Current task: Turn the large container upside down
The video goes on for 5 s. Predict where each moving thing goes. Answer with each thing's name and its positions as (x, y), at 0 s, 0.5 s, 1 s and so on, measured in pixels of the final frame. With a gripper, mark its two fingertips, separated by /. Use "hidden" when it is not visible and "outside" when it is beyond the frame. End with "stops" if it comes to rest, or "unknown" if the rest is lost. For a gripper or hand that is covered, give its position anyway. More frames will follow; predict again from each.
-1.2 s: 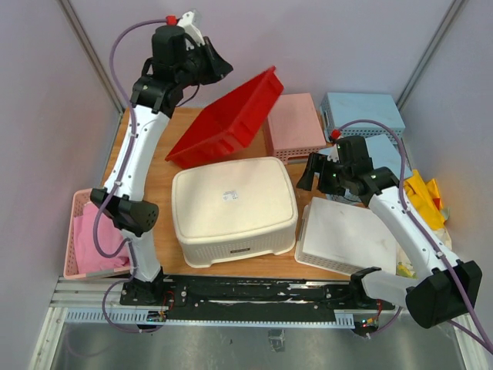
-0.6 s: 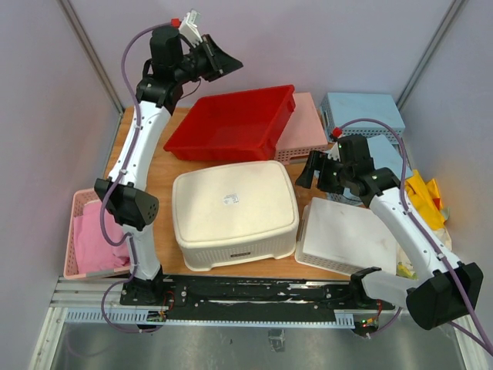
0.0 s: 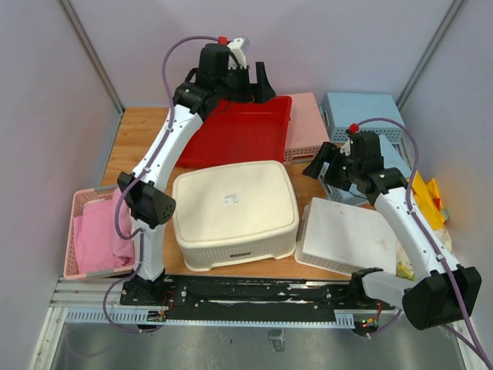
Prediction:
large red plastic crate: (229, 132) (229, 132) (231, 128) (238, 119) (242, 87) (232, 89) (229, 98) (208, 102) (207, 121) (196, 129) (193, 140)
robot's left gripper: (251, 94)/(275, 94) (260, 120)/(284, 124) (275, 139)/(288, 142) (277, 128)/(280, 128) (239, 80)/(241, 79) (225, 78)/(225, 76) (214, 92)/(212, 90) (181, 96)/(179, 94) (171, 131)/(169, 116) (146, 138)/(153, 114) (120, 137)/(137, 115)

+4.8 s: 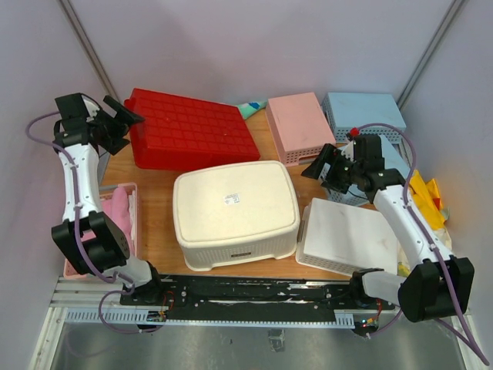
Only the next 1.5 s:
large red plastic crate: (190, 131) (195, 150) (197, 156) (197, 156)
robot's left gripper: (129, 140)/(143, 118) (119, 135)/(139, 115) (176, 144)/(202, 144) (164, 156)/(191, 158)
robot's right gripper: (303, 173)/(322, 183) (312, 169)/(333, 178) (353, 135)/(382, 144) (377, 134)/(410, 145)

